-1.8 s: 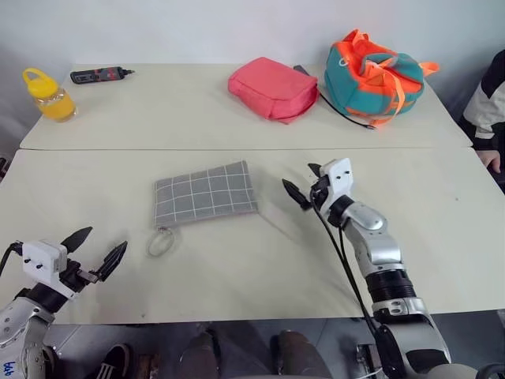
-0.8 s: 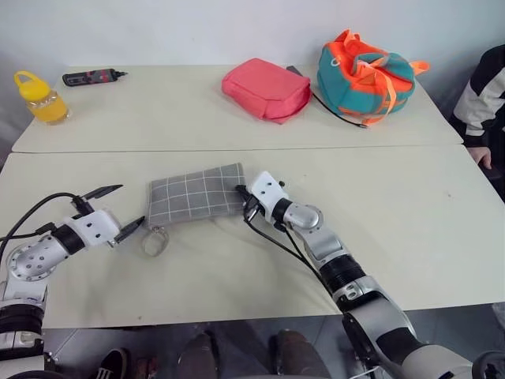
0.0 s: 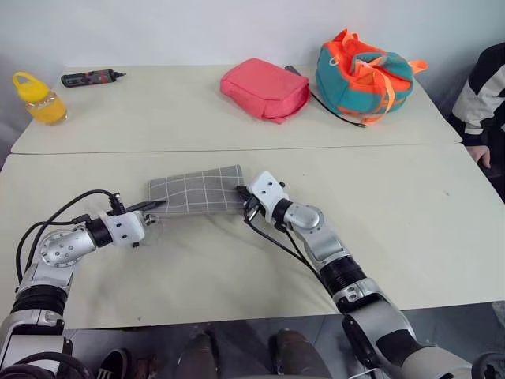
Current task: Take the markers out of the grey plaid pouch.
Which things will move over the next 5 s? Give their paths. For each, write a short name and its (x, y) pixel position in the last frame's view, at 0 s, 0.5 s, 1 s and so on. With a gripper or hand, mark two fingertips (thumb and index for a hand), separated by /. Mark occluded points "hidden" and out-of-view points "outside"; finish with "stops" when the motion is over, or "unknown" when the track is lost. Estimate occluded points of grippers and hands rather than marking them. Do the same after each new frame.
grey plaid pouch: (196, 191) (216, 183) (239, 177) (246, 176) (225, 177) (235, 176) (251, 177) (255, 177) (255, 182) (256, 187) (247, 187)
left gripper: (166, 201)/(163, 208) (190, 196)/(187, 202) (214, 192)/(212, 198) (220, 193)/(218, 198) (199, 192)/(196, 197) (210, 190)/(208, 196) (225, 189)/(223, 195) (229, 189)/(226, 194) (227, 190)/(224, 195) (225, 194)/(223, 200) (219, 198)/(216, 203)
right gripper: (235, 188)/(239, 186) (226, 219)/(234, 202) (214, 235)/(225, 211) (214, 219)/(218, 210) (242, 208)/(243, 204) (223, 216)/(234, 202) (205, 228)/(219, 206) (200, 232)/(209, 217) (198, 235)/(204, 225) (204, 235)/(212, 219) (219, 227)/(228, 212)
person's hand: (488, 158)/(488, 167) (495, 163)/(495, 172) (501, 166)/(500, 176) (498, 164)/(498, 173) (493, 159)/(493, 168) stops

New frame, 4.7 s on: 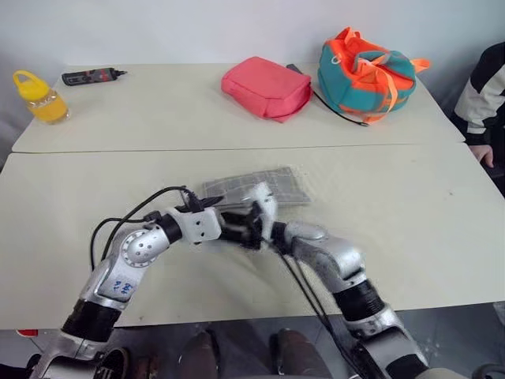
grey plaid pouch: (256, 188) (242, 186) (239, 186) (240, 188) (225, 185) (219, 183) (218, 183) (219, 183) (228, 183) (233, 183) (234, 183)
left gripper: (224, 197)/(222, 202) (215, 199)/(213, 204) (215, 199)/(212, 205) (214, 202)/(212, 207) (196, 196)/(194, 202) (190, 195)/(189, 200) (191, 197)/(189, 203) (191, 198)/(189, 205) (199, 192)/(199, 199) (205, 188)/(205, 195) (207, 188)/(207, 196)
right gripper: (208, 233)/(219, 214) (225, 222)/(234, 211) (220, 221)/(230, 212) (231, 216)/(237, 211) (263, 205)/(267, 201) (281, 195)/(284, 190) (287, 190)/(292, 182) (290, 179)/(298, 168) (254, 193)/(258, 187) (239, 198)/(241, 195) (240, 197)/(241, 194)
person's hand: (492, 158)/(492, 167) (489, 156)/(489, 165) (488, 156)/(488, 165) (488, 156)/(488, 165) (487, 154)/(486, 163) (485, 152)/(484, 162) (484, 152)/(484, 161) (484, 152)/(484, 161) (479, 149)/(479, 158) stops

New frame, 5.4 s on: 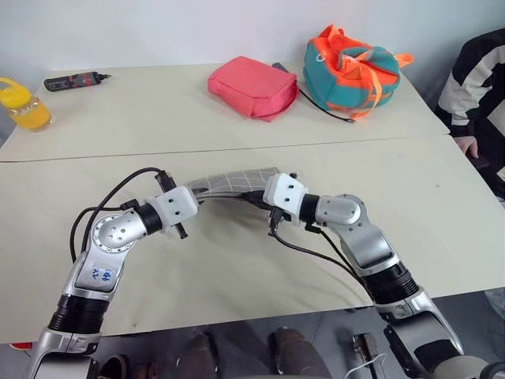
grey plaid pouch: (235, 184) (237, 184) (245, 184) (249, 187) (249, 186) (257, 185) (263, 190) (265, 190) (267, 187) (268, 186) (267, 193)
left gripper: (208, 189)/(208, 196) (211, 191)/(211, 197) (220, 197)/(221, 203) (225, 190)/(226, 197) (223, 191)/(224, 199) (237, 195)/(239, 198) (248, 203)/(250, 205) (252, 200)/(253, 202) (254, 194)/(255, 197) stops
right gripper: (240, 197)/(241, 193) (242, 193)/(244, 190) (244, 192)/(245, 189) (237, 197)/(239, 191) (237, 193)/(245, 183) (244, 190)/(251, 178) (250, 196)/(256, 183) (253, 196)/(259, 183) (256, 194)/(261, 180) (257, 195)/(262, 179) (255, 200)/(260, 183)

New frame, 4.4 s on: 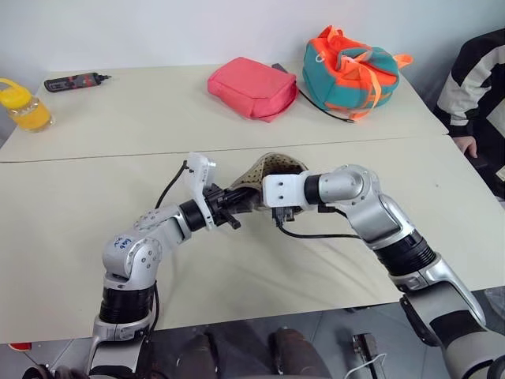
grey plaid pouch: (268, 185) (267, 192) (264, 192) (260, 188) (264, 191) (270, 196) (272, 197) (273, 197) (273, 197) stops
left gripper: (256, 189)/(257, 193) (255, 193)/(257, 196) (252, 190)/(254, 193) (244, 187)/(246, 190) (247, 195)/(248, 198) (252, 205)/(253, 208) (253, 208)/(255, 210) (253, 208)/(255, 210) (253, 208)/(255, 210) (255, 213)/(256, 216) (255, 213)/(257, 216)
right gripper: (257, 194)/(263, 178) (255, 199)/(260, 182) (253, 199)/(257, 183) (248, 185)/(251, 172) (252, 189)/(254, 177) (259, 198)/(260, 186) (260, 200)/(263, 189) (260, 200)/(262, 190) (260, 200)/(262, 191) (258, 206)/(260, 197) (258, 204)/(261, 196)

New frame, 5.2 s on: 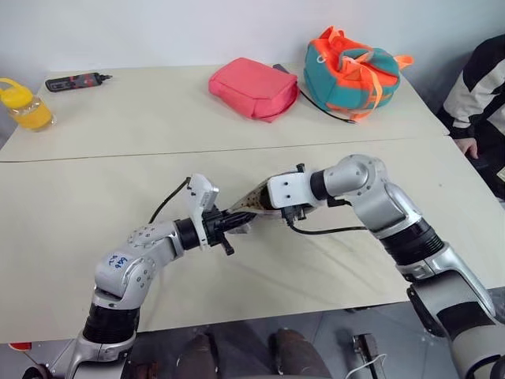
grey plaid pouch: (273, 201) (268, 194) (250, 173) (238, 166) (243, 168) (247, 169) (257, 175) (258, 178) (261, 181) (267, 189) (276, 206)
green highlighter marker: hidden (279, 194) (276, 167) (327, 178) (339, 194) stops
left gripper: (256, 212)/(257, 215) (249, 204)/(250, 206) (224, 184)/(226, 186) (212, 179)/(214, 182) (218, 181)/(219, 183) (221, 182)/(223, 184) (235, 187)/(237, 189) (236, 188)/(238, 190) (237, 191)/(239, 193) (246, 197)/(247, 199) (263, 208)/(264, 212)
right gripper: (259, 203)/(261, 195) (264, 198)/(265, 185) (261, 174)/(262, 154) (312, 183)/(315, 164) (305, 182)/(309, 164) (267, 135)/(269, 122) (254, 186)/(257, 170) (259, 188)/(259, 176) (249, 186)/(250, 178) (252, 190)/(254, 182) (273, 200)/(273, 193)

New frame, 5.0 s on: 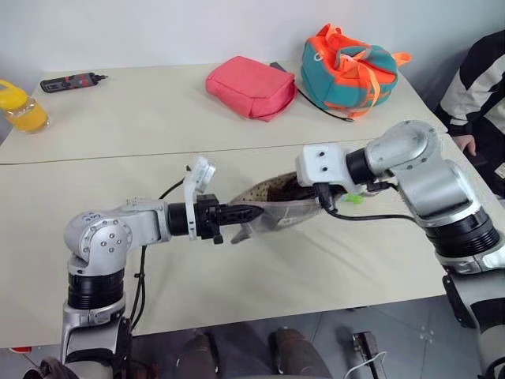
grey plaid pouch: (276, 206) (275, 216) (276, 221) (274, 221) (271, 218) (269, 213) (267, 211) (265, 212) (262, 214) (263, 217) (260, 224)
left gripper: (263, 208)/(264, 212) (257, 215)/(258, 218) (257, 223)/(258, 226) (254, 226)/(255, 228) (252, 222)/(253, 225) (251, 219)/(252, 222) (250, 217)/(251, 220) (248, 218)/(249, 221) (246, 218)/(246, 221) (246, 223)/(247, 227) (242, 230)/(243, 232)
right gripper: (273, 200)/(273, 193) (264, 212)/(262, 203) (261, 220)/(260, 210) (259, 222)/(259, 210) (258, 219)/(258, 208) (257, 215)/(257, 205) (255, 212)/(256, 203) (260, 209)/(261, 201) (266, 206)/(266, 199) (274, 205)/(275, 199) (251, 223)/(252, 213)

